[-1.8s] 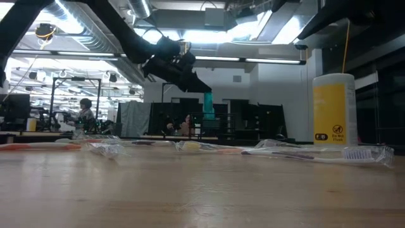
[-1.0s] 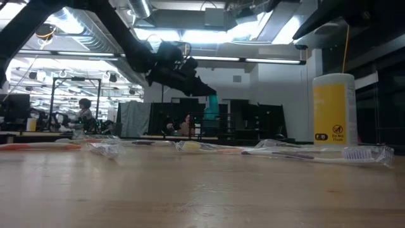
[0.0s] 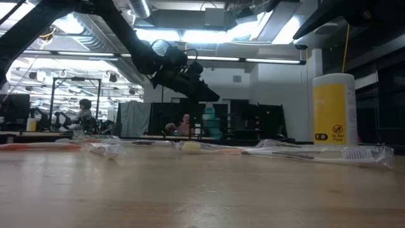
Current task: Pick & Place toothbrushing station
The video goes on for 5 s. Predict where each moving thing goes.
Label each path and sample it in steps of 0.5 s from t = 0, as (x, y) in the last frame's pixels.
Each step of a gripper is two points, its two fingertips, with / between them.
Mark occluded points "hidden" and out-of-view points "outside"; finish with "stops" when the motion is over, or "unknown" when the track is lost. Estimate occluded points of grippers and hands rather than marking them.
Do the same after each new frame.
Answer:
small teal mouthwash bottle: (214, 129) (210, 137) stops
wrapped purple and white toothbrush: (138, 143) (138, 143) (138, 143) (138, 143) (138, 143) (138, 143) (137, 143) (147, 104) (169, 50) (199, 39) (193, 60)
robot's left gripper: (218, 101)/(219, 99) (218, 91)/(220, 88) (164, 97)/(164, 93) (113, 113)/(116, 108) (101, 124)/(107, 122) (99, 133)/(104, 132) (96, 147)/(100, 148) (111, 121)/(111, 121) (163, 25)/(163, 25) (191, 23)/(191, 23) (190, 37)/(190, 36)
robot's right gripper: (269, 14)/(294, 40) (268, 14)/(293, 39) (255, 8)/(276, 34) outside/(261, 26) outside/(255, 20) outside/(248, 12) outside/(244, 7) outside/(241, 2) outside outside outside

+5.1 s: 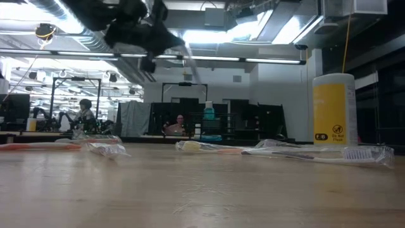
wrapped purple and white toothbrush: (192, 62) (188, 80) (190, 94) (191, 101) (191, 104) (192, 106) (192, 109) stops
robot's left gripper: (184, 43)/(184, 43) (183, 55)/(183, 54) (189, 67)/(189, 67) (192, 72)/(192, 71) (193, 75)/(193, 75) (204, 76)/(204, 74) (198, 74)/(198, 63) (183, 15)/(179, 3) outside (139, 15)/(145, 13) (103, 75)/(111, 78)

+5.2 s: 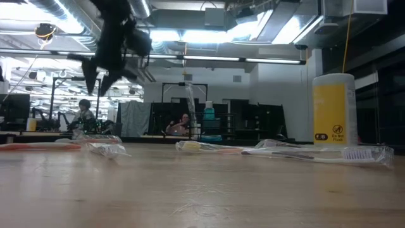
robot's left gripper: (91, 95)/(100, 98) (96, 119)/(107, 118) (84, 112)/(92, 108) (88, 126)/(95, 123) (86, 137)/(93, 134) (92, 144)/(98, 141) (107, 135)/(107, 135) (110, 115)/(112, 111) (139, 98)/(147, 87) (154, 73)/(162, 69) (118, 104)/(126, 105)

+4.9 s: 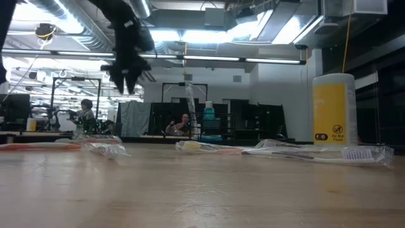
wrapped orange and white toothbrush: (89, 140) (89, 140) (88, 140) (84, 141) (128, 117) (168, 92) (174, 117) (180, 142) (180, 142) (181, 143) (184, 128)
robot's left gripper: (122, 95)/(130, 95) (105, 124)/(112, 126) (101, 135)/(108, 137) (95, 140)/(95, 140) (136, 113)/(136, 113) (164, 85)/(166, 84) (184, 66)/(192, 55) (157, 105)/(147, 105) (182, 129)/(173, 133) (182, 141)/(172, 145) (183, 148)/(177, 151)

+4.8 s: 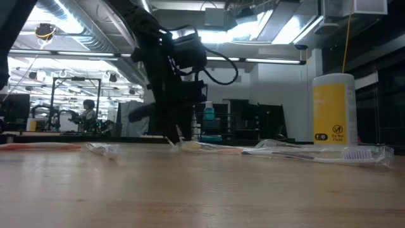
wrapped orange and white toothbrush: (181, 144) (188, 102) (195, 60) (190, 53) (208, 57) (228, 80) (231, 92) (231, 100) (231, 108) (230, 113) (230, 114)
robot's left gripper: (187, 143)/(178, 147) (176, 155)/(175, 155) (221, 53)/(221, 53) (192, 17)/(192, 17) (201, 37)/(201, 37) (234, 54)/(234, 54) (235, 71)/(235, 71) (234, 80)/(234, 80) (236, 82)/(238, 81) (233, 90)/(239, 86) (235, 88)/(242, 81)

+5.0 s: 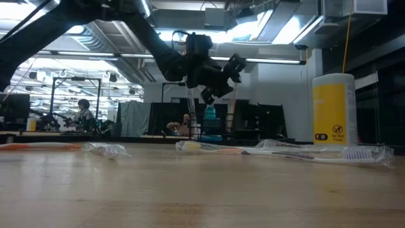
robot's left gripper: (235, 88)/(242, 81) (237, 88)/(246, 82) (226, 92)/(236, 90) (223, 92)/(232, 92) (227, 66)/(235, 64) (220, 78)/(224, 74) (195, 111)/(201, 106) (172, 142)/(175, 141) (176, 141)/(178, 138) (177, 140)/(177, 139) (171, 151)/(171, 151)

